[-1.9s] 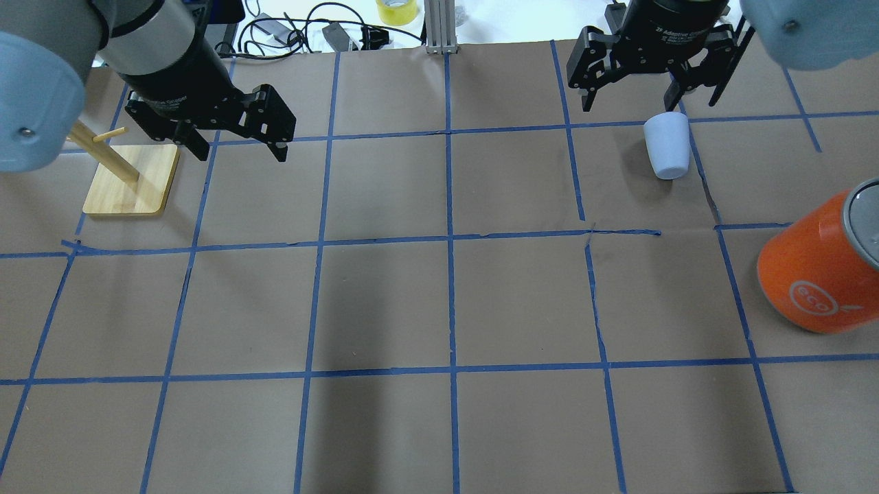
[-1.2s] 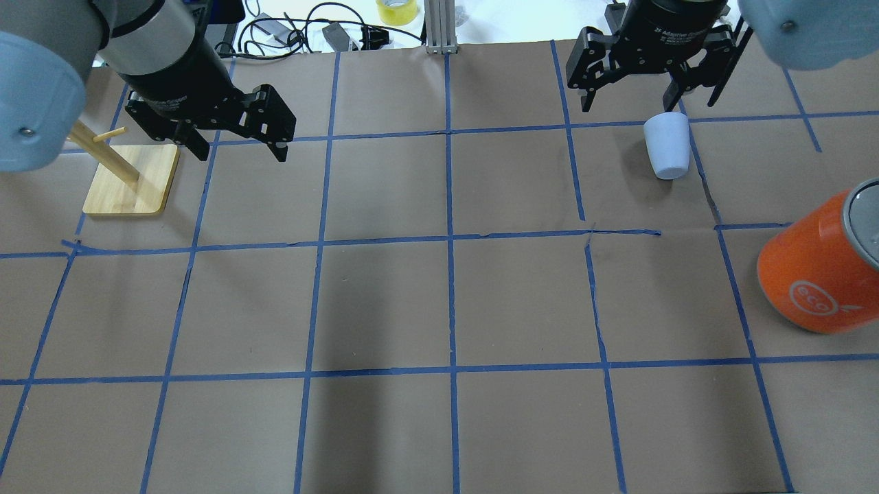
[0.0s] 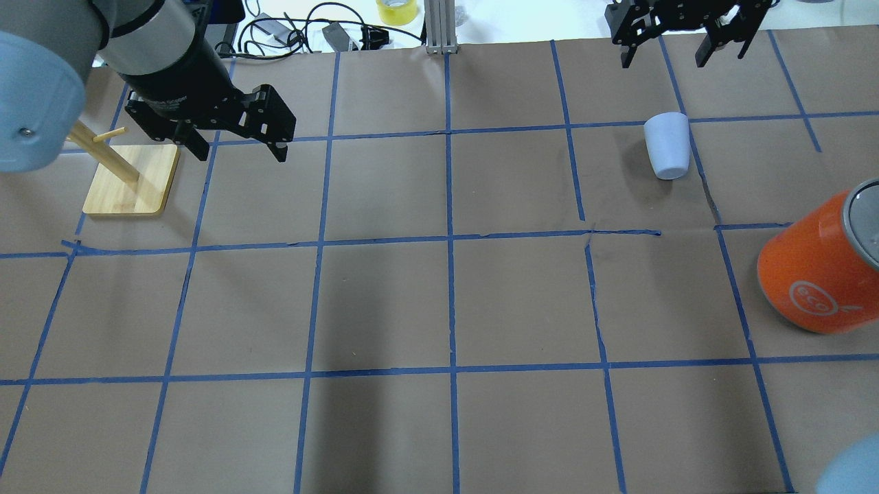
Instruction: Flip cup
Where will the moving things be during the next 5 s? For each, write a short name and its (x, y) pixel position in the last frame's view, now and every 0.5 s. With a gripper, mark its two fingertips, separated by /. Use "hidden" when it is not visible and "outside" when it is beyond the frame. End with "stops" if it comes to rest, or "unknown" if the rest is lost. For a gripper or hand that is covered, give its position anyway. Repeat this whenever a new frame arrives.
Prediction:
pale blue cup: (668, 145) (668, 145) (668, 145) (668, 145) (668, 145) (668, 145) (659, 134) (595, 125) (531, 133) (467, 145) (430, 172)
robot's right gripper: (627, 62)/(696, 61) (639, 63)/(695, 64) (657, 100)/(708, 102) (653, 129)/(701, 131) (648, 137)/(695, 139) (648, 141)/(689, 143) (640, 129)/(679, 128) (575, 120)/(610, 110) (492, 136)/(519, 113) (449, 159)/(463, 126) (424, 192)/(429, 155)

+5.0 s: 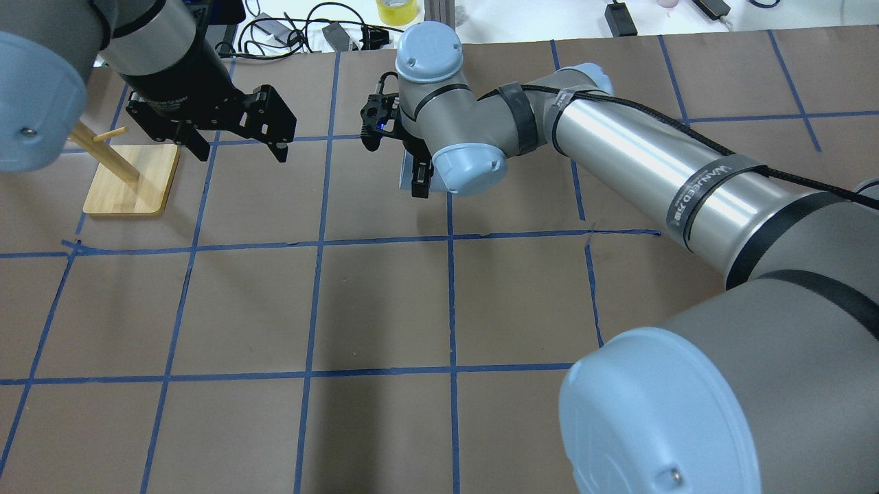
pale blue cup: (430, 170) (427, 194) (427, 199) stops
robot's left gripper: (210, 156)/(281, 156) (209, 155)/(280, 155) (209, 155)/(280, 155) (209, 155)/(280, 156) (209, 155)/(280, 156) (197, 151)/(270, 151) (206, 152)/(274, 144) (283, 163)/(329, 146) (335, 175)/(368, 156) (354, 182)/(382, 163) (368, 183)/(392, 166)
robot's right gripper: (425, 190)/(430, 153) (424, 212)/(426, 176) (423, 217)/(423, 181) (421, 218)/(422, 176) (422, 197)/(425, 151) (439, 146)/(452, 93) (533, 101)/(566, 47) (585, 112)/(643, 72) (585, 117)/(661, 103) (586, 119)/(665, 115) (585, 121)/(663, 117)

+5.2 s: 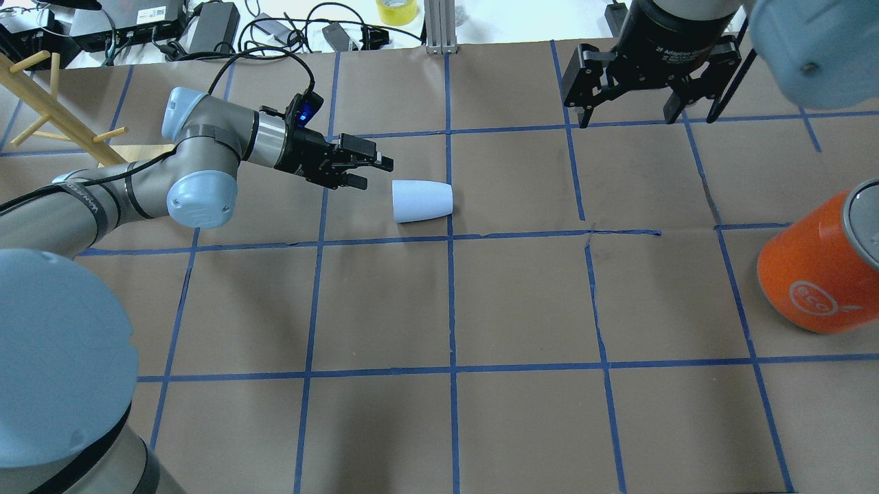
pale blue cup: (422, 200) (422, 200) (423, 199) (424, 197) (426, 195) (420, 167) (414, 135) (382, 134) (291, 158) (268, 162) (248, 166)
robot's left gripper: (375, 187)/(398, 169) (393, 185)/(411, 164) (396, 195)/(415, 173) (405, 197)/(419, 179) (412, 186)/(417, 179) (413, 177)/(414, 176) (405, 115)/(406, 113) (371, 119)/(372, 118) (304, 145)/(306, 144) (259, 160)/(261, 160) (262, 158)/(264, 158)

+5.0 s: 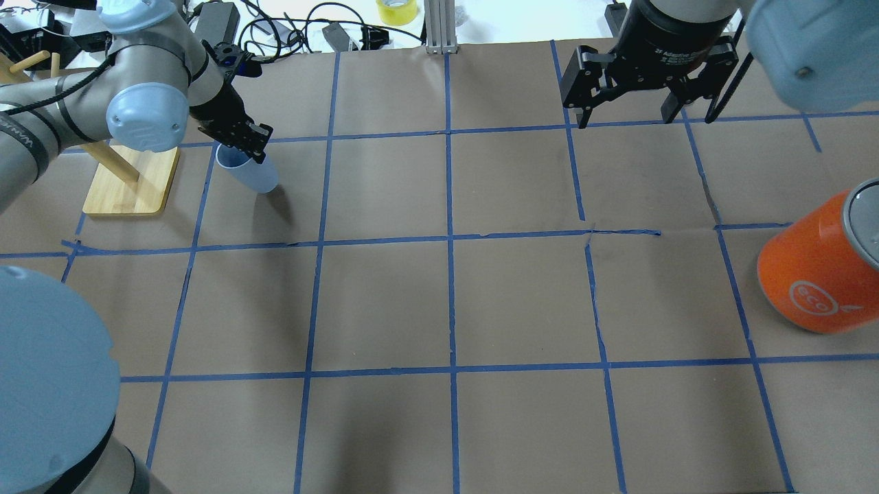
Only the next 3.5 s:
robot's left gripper: (262, 158)/(263, 158) (265, 156)/(270, 157) (248, 144)/(284, 153) (222, 144)/(278, 149) (205, 151)/(276, 151) (184, 158)/(261, 158) (176, 162)/(253, 161) (178, 165)/(255, 164)

